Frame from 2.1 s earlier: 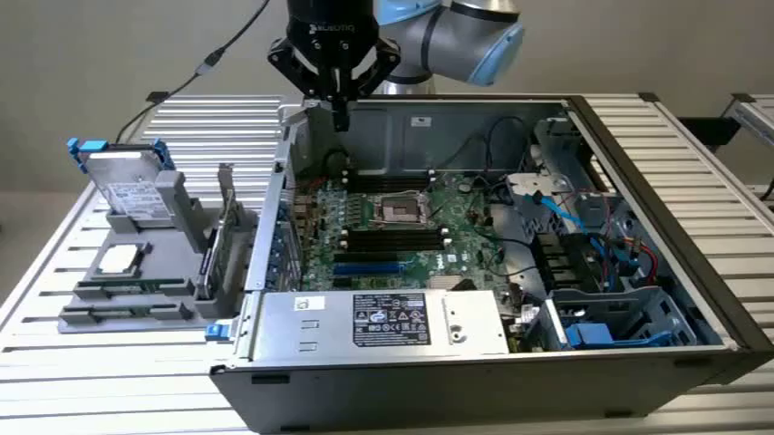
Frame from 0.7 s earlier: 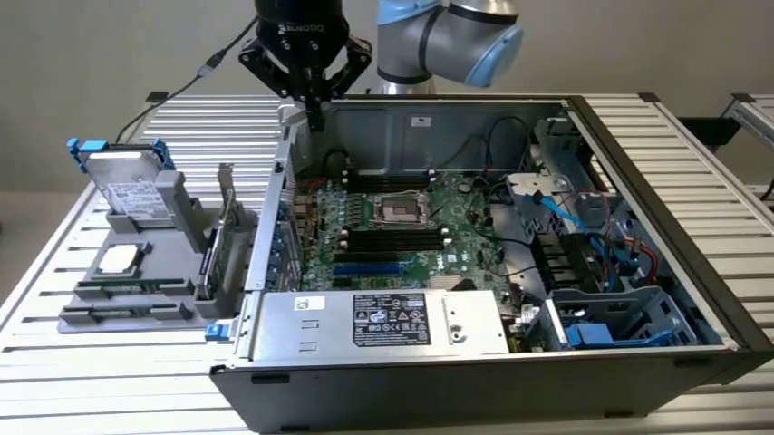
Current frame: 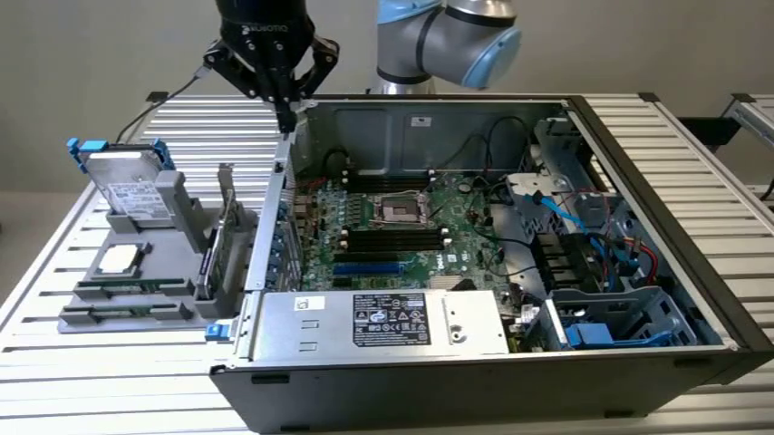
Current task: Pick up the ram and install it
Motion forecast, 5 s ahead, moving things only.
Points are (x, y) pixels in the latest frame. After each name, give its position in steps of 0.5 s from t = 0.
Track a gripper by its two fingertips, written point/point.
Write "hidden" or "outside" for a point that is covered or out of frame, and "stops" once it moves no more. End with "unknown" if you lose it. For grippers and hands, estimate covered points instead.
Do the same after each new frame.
gripper: (291, 126)/(291, 126) (271, 127)/(271, 127) (250, 127)/(250, 127) (230, 127)/(229, 127) (209, 128)/(209, 128) (188, 129)/(188, 129) (166, 132)/(166, 132) (145, 136)/(144, 136) (128, 144)/(128, 144) (117, 155)/(117, 155) (105, 166)/(105, 166)

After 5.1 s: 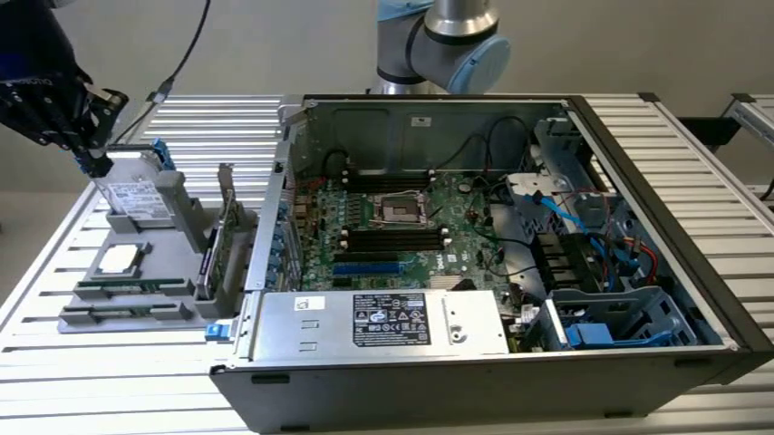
gripper: (102, 169)/(102, 169) (96, 181)/(95, 181) (95, 184)/(95, 184) (95, 184)/(95, 184) (95, 184)/(95, 184) (95, 185)/(94, 185) (95, 187)/(95, 187) (96, 190)/(96, 190) (97, 193)/(97, 193) (98, 197)/(98, 197) (99, 200)/(99, 200)

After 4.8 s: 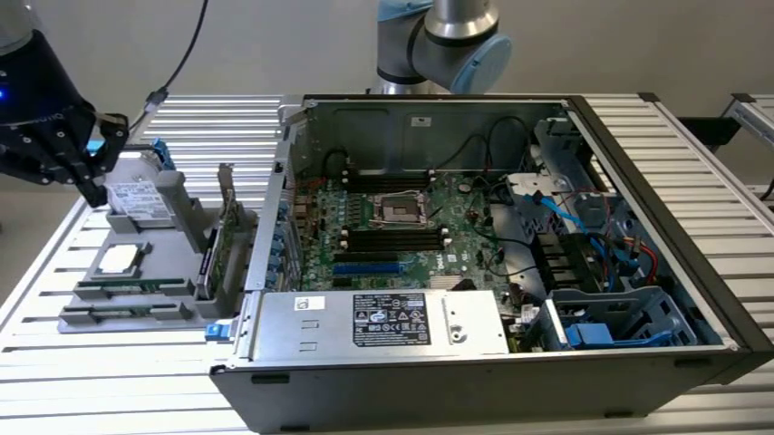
gripper: (99, 199)/(99, 199) (100, 202)/(100, 202) (101, 205)/(101, 205) (102, 208)/(102, 208) (103, 212)/(103, 212) (105, 215)/(104, 215) (106, 219)/(106, 219) (107, 222)/(107, 222) stops

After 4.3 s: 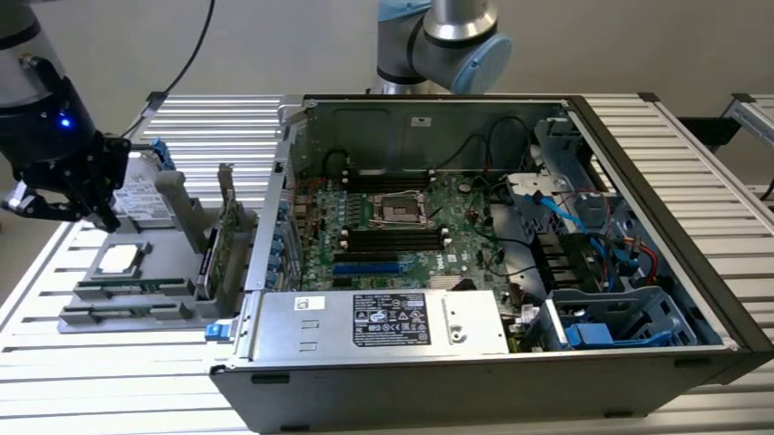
gripper: (108, 226)/(108, 226) (108, 227)/(108, 227) (108, 229)/(108, 229) (108, 230)/(108, 230) (108, 231)/(108, 232) (108, 233)/(108, 233) (107, 233)/(107, 233) (108, 230)/(105, 236) (109, 226)/(101, 240) (103, 234)/(94, 252) (102, 243)/(93, 262)

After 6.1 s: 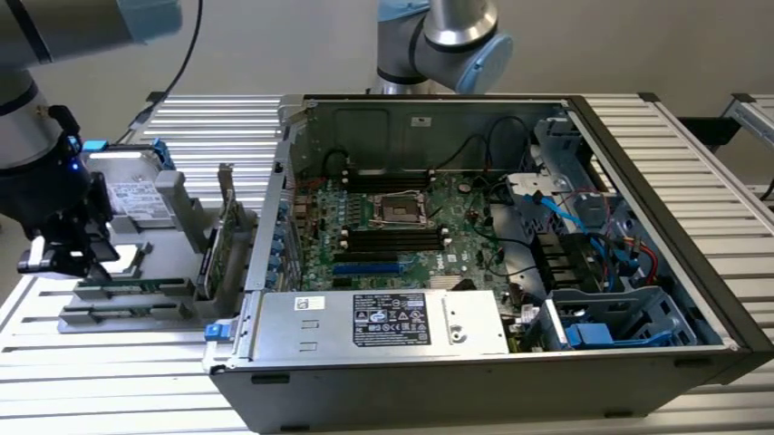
gripper: (108, 261)/(99, 280) (110, 267)/(103, 286) (111, 274)/(104, 293) (116, 279)/(109, 299) (120, 284)/(114, 303) (126, 288)/(121, 307) (131, 292)/(126, 311) (134, 296)/(129, 315) stops

